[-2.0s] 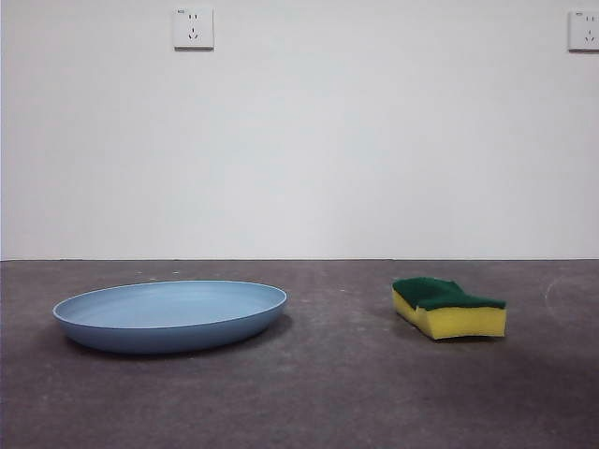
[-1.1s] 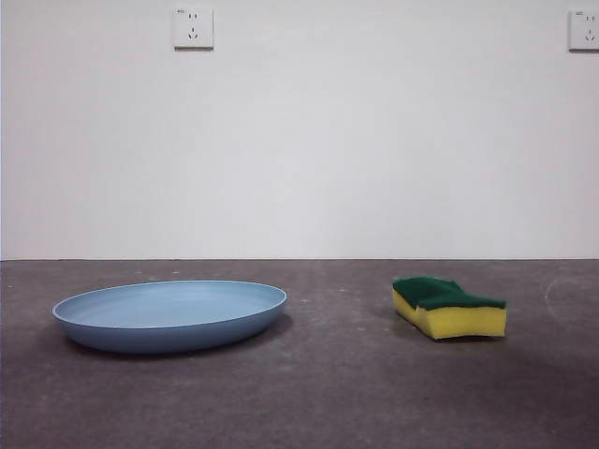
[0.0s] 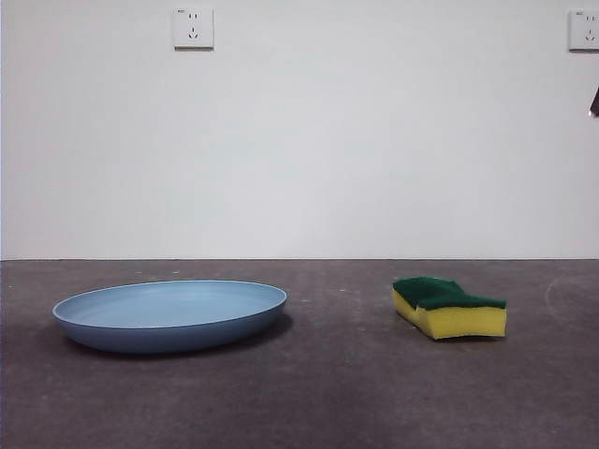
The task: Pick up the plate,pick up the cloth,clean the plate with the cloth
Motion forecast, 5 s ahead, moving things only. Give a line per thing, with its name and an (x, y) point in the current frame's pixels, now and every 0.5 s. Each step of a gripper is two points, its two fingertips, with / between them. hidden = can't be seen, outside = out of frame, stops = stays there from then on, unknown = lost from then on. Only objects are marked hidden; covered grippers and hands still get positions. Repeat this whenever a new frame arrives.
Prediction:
blue plate: (169, 316) (169, 316) (169, 316) (169, 316) (196, 275) (163, 170) (159, 174) (162, 180) (174, 195) (291, 193) (281, 192)
green and yellow sponge: (448, 309) (448, 309) (448, 309) (448, 309) (448, 309) (448, 309) (446, 309) (426, 269) (391, 165) (322, 132) (246, 192)
left gripper: outside (59, 125)/(1, 138) (116, 236)/(49, 251) (109, 311)/(59, 316) (121, 245)/(112, 245) (85, 142)/(78, 141) (82, 144)/(74, 143) (85, 150)/(77, 150) (98, 165)/(90, 164) (200, 167)/(192, 166) (197, 163)/(188, 163)
right gripper: (592, 115)/(597, 154) (549, 112)/(597, 153) (543, 110)/(597, 153) (543, 110)/(597, 153) (465, 123)/(551, 163) (405, 230)/(474, 242) (416, 284)/(464, 284) (421, 261)/(432, 261) (397, 152)/(407, 156) (321, 119)/(331, 124) (245, 181)/(255, 185)

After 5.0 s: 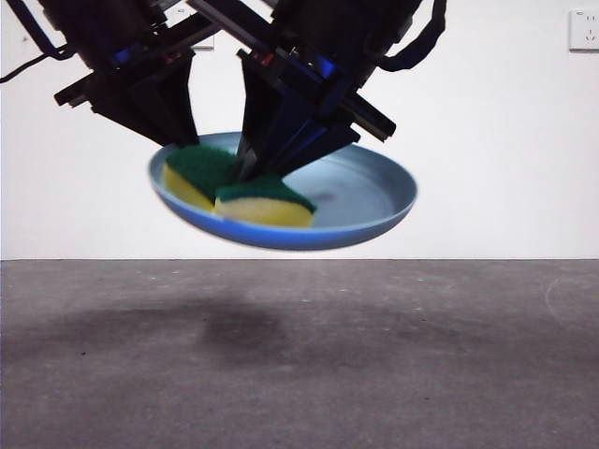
blue plate: (283, 191) (269, 201) (283, 190) (284, 195) (251, 210) (198, 249) (176, 300) (181, 313) stops
green and yellow sponge: (239, 190) (324, 195) (291, 180) (340, 210) (304, 186) (291, 167) (351, 101) (401, 71) (420, 165) (413, 284) (422, 309)
left gripper: (198, 163)/(190, 163) (181, 168)/(173, 167) (192, 163)/(184, 162) (184, 167)/(176, 166) (157, 178)/(149, 177) (119, 213)/(110, 213) (110, 262)/(91, 262) (144, 255)/(94, 256) (122, 87)/(63, 100) (96, 27)/(33, 45) (88, 29)/(25, 47)
right gripper: (238, 179)/(247, 183) (322, 187)/(331, 189) (286, 172)/(296, 176) (334, 203)/(345, 204) (301, 177)/(312, 180) (287, 155)/(297, 159) (347, 86)/(357, 91) (397, 58)/(407, 63) (414, 156)/(425, 158) (408, 277)/(418, 278) (374, 308)/(445, 304)

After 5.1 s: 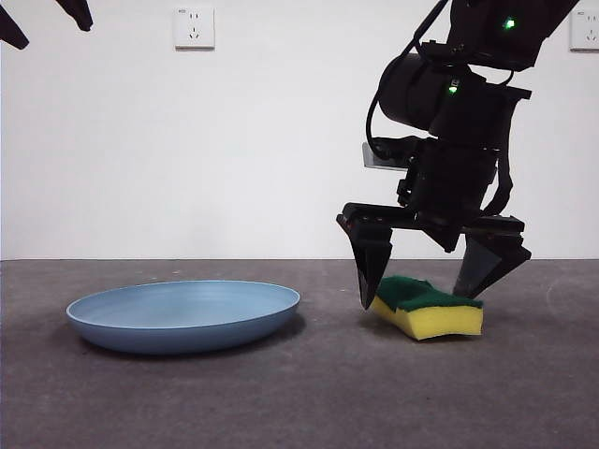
left gripper: (87, 30)/(24, 48) (73, 36)/(16, 49) (51, 44)/(0, 54) outside outside outside outside outside outside outside outside
right gripper: (366, 309)/(453, 304) (395, 182)/(486, 166) (473, 76)/(567, 36) (533, 108)/(597, 99) (545, 127)/(597, 122) (546, 127)/(597, 122) (546, 127)/(597, 122) (546, 127)/(597, 122) (585, 106)/(597, 103) outside outside

